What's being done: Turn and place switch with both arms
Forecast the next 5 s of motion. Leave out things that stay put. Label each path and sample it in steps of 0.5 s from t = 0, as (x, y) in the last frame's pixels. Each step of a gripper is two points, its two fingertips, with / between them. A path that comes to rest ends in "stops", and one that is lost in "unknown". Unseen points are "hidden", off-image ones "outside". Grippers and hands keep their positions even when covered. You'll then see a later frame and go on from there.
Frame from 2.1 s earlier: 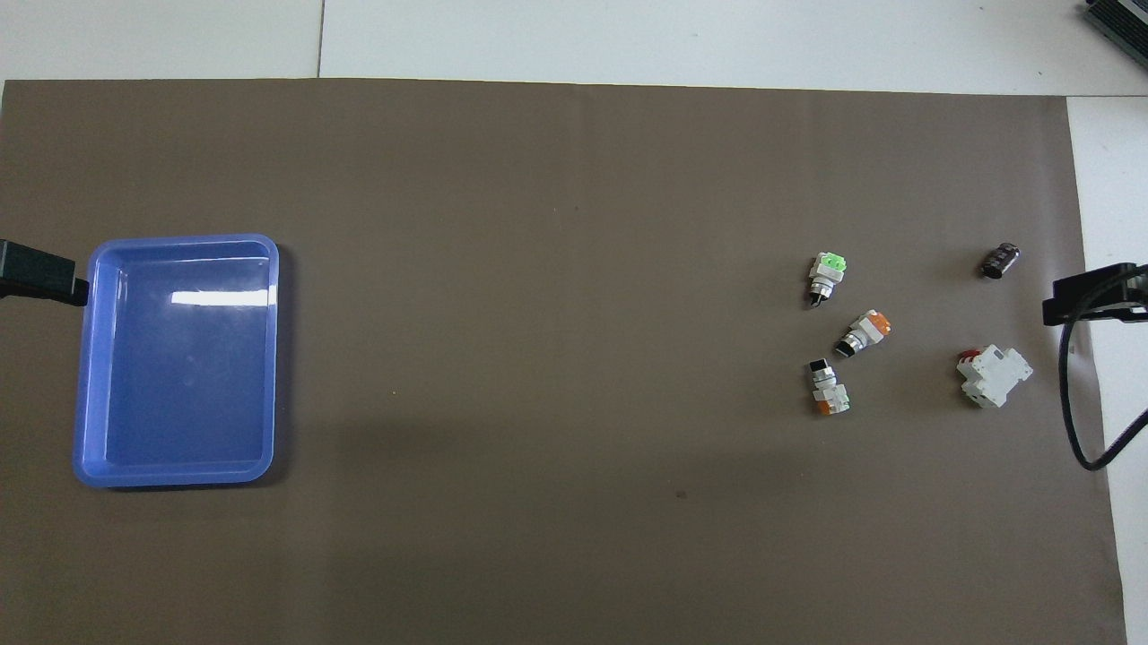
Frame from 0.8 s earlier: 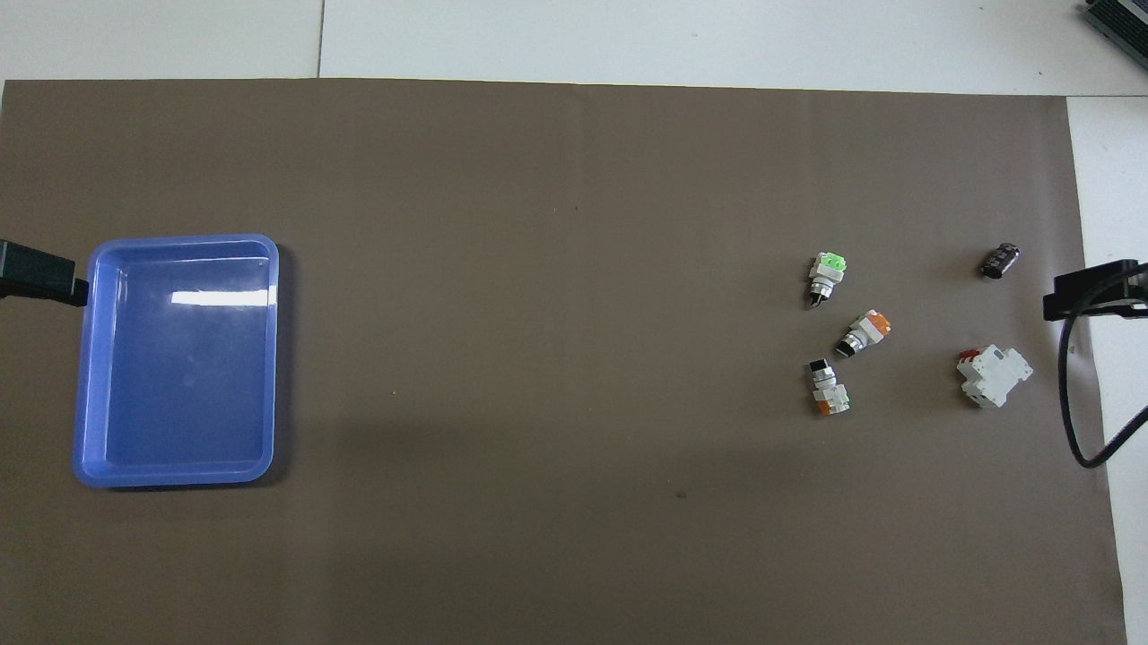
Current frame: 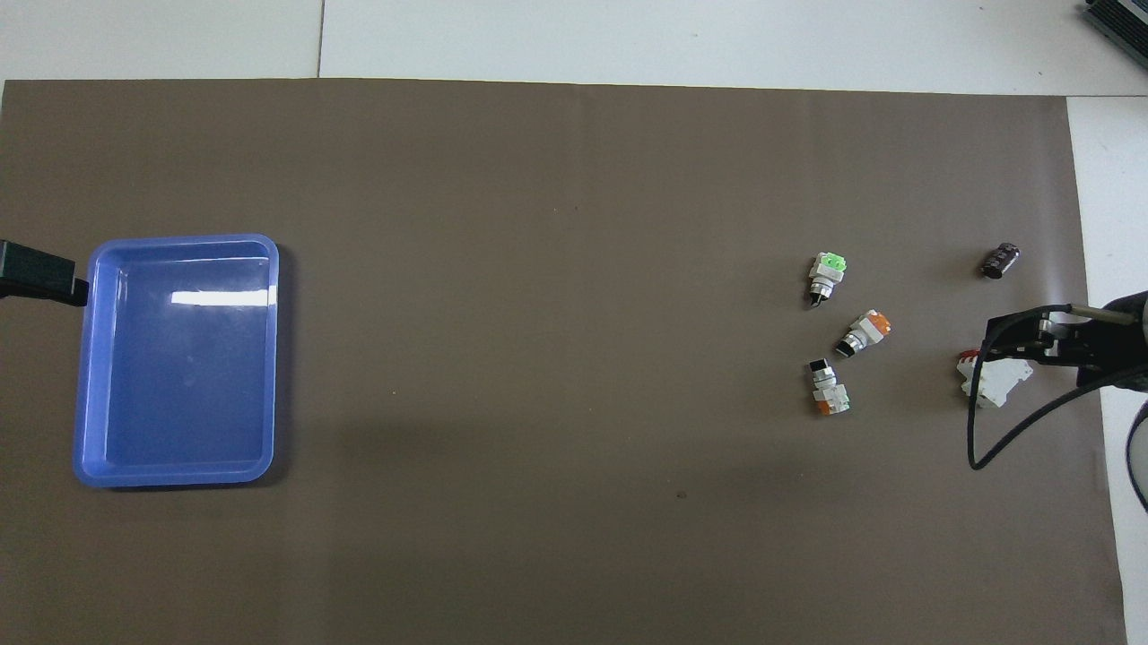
white selector switch with black knob: (829, 389) (829, 389) (829, 389) (829, 389) (829, 389) (829, 389) (814, 382) (787, 369) (669, 343) (568, 333) (494, 333)
robot's left gripper: (76, 289)/outside (76, 289)/outside (76, 289)/outside (76, 289)/outside (76, 289)/outside (76, 289)/outside (76, 289)/outside (76, 289)/outside (80, 291)/outside (143, 309)/(45, 304) (260, 296)/(179, 297)
robot's right gripper: (1090, 377)/(997, 350) (973, 353)/(901, 380) (860, 368)/(810, 408) (862, 383)/(815, 422) (849, 390)/(805, 423) (842, 386)/(805, 414) (826, 380)/(810, 395) (766, 345)/(756, 367) (652, 326)/(645, 351) (566, 325)/(559, 352) (475, 315)/(465, 344)

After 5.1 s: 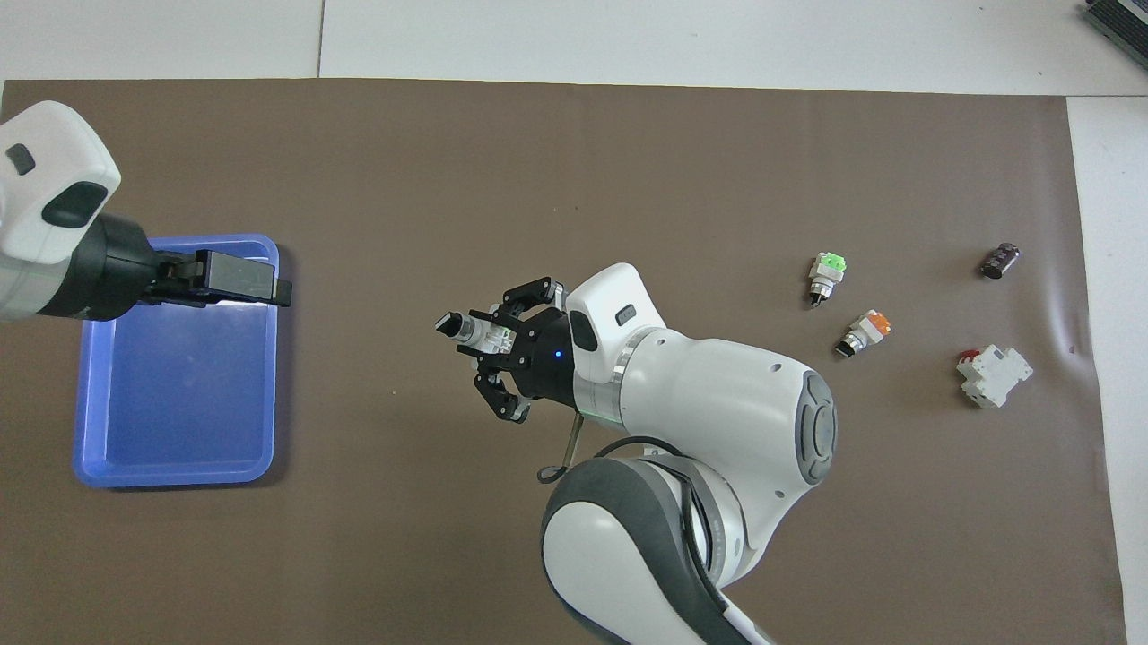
white selector switch with black knob: (479, 333) (465, 339) (452, 344) stops
robot's left gripper: (281, 289)/(205, 291) (345, 278)/(286, 295) (335, 268)/(294, 326) (322, 276)/(318, 349) (378, 363)/(378, 422) (359, 332)/(364, 384) (369, 274)/(378, 320) (418, 303)/(424, 346) (411, 328)/(415, 370) (410, 331)/(416, 365) (410, 331)/(419, 359)
robot's right gripper: (474, 315)/(463, 344) (452, 322)/(441, 351) stops

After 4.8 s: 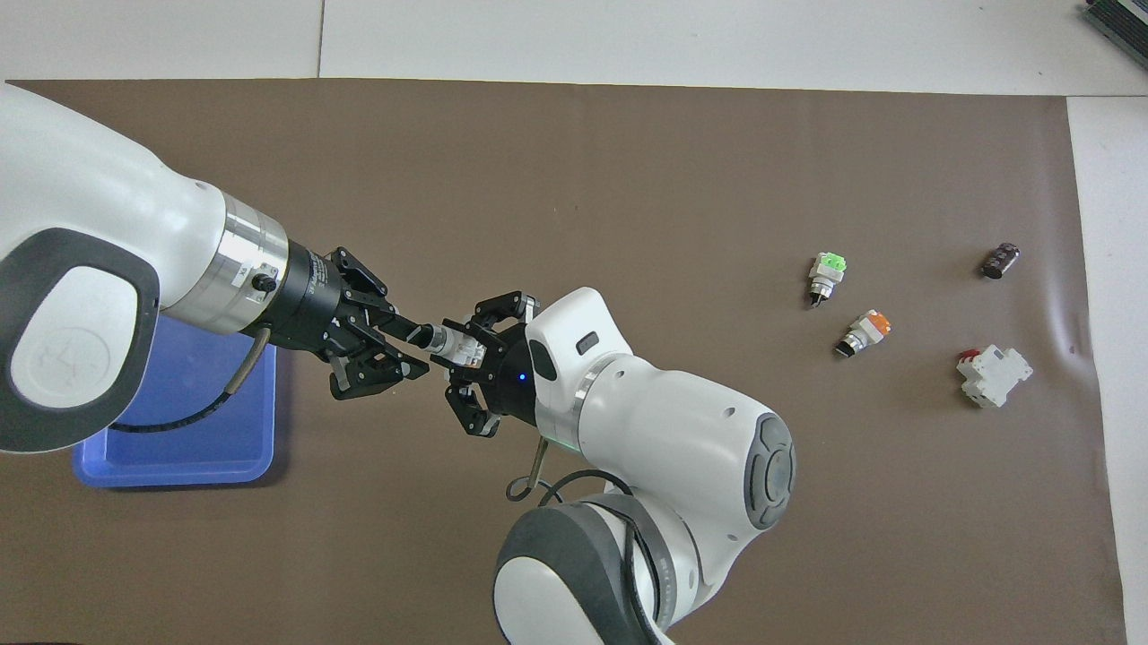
white selector switch with black knob: (454, 344) (454, 346) (456, 346) (470, 336) (477, 334) (477, 337) (476, 346) (471, 355) (465, 359) (448, 361) (340, 330)
robot's left gripper: (411, 331)/(419, 364) (410, 334)/(413, 343) (412, 332)/(415, 341) (427, 319)/(427, 329) (439, 311)/(435, 321) (444, 311)/(437, 319) (445, 322)/(437, 326) (441, 331)/(433, 334) (438, 334)/(429, 338) (443, 366)/(435, 369) (322, 326)/(314, 328)
robot's right gripper: (448, 323)/(437, 353) (447, 325)/(437, 354) (449, 324)/(439, 353) (462, 316)/(451, 345) (470, 313)/(459, 342) (471, 316)/(460, 345) (469, 327)/(458, 355) (465, 334)/(455, 363) (461, 338)/(450, 367) (469, 302)/(436, 380) (479, 282)/(442, 362)

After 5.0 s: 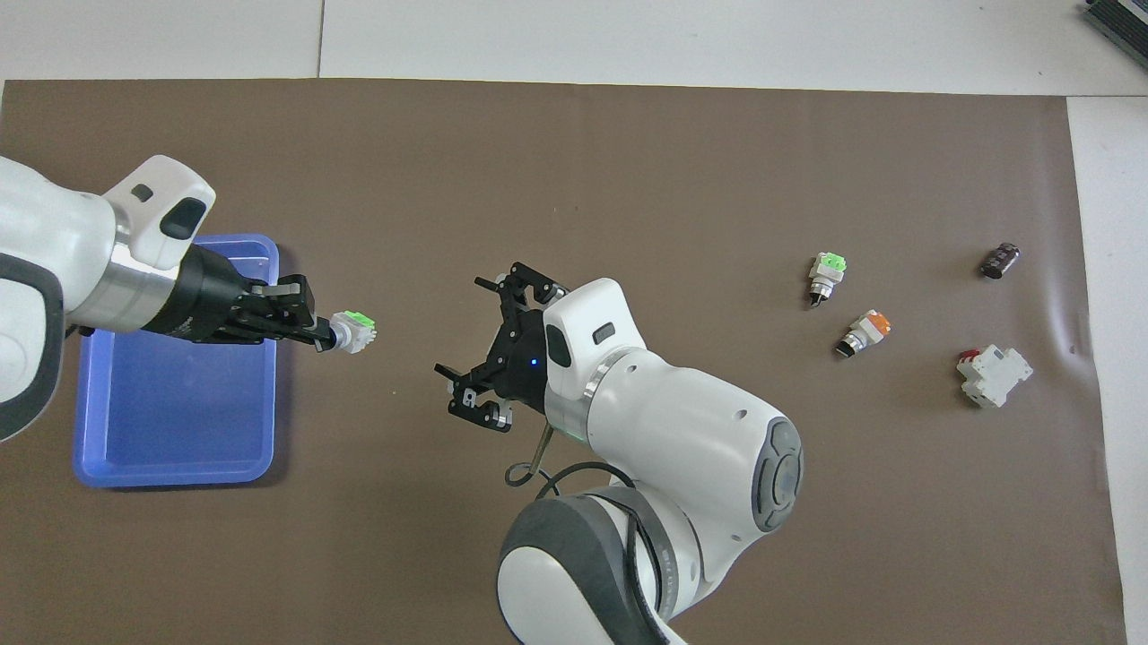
white selector switch with black knob: (346, 331) (249, 316) (141, 360) (124, 375) (120, 386) (111, 392) stops
robot's left gripper: (334, 330)/(326, 333) (182, 313)/(174, 314) (118, 356)/(110, 356) (96, 377)/(88, 377) (107, 381)/(99, 381) (87, 389)/(79, 389) (90, 388)/(71, 388) (70, 363)/(43, 363) (102, 287)/(72, 283) (166, 280)/(132, 278) (134, 290)/(46, 286)
robot's right gripper: (478, 283)/(441, 363) (540, 235)/(497, 310) (701, 162)/(645, 224) (829, 152)/(770, 206) (879, 188)/(809, 230) (986, 237)/(897, 251) (1114, 288)/(1011, 275) outside/(1082, 289) outside/(1050, 298) outside/(1057, 294) (1132, 307)/(1026, 298)

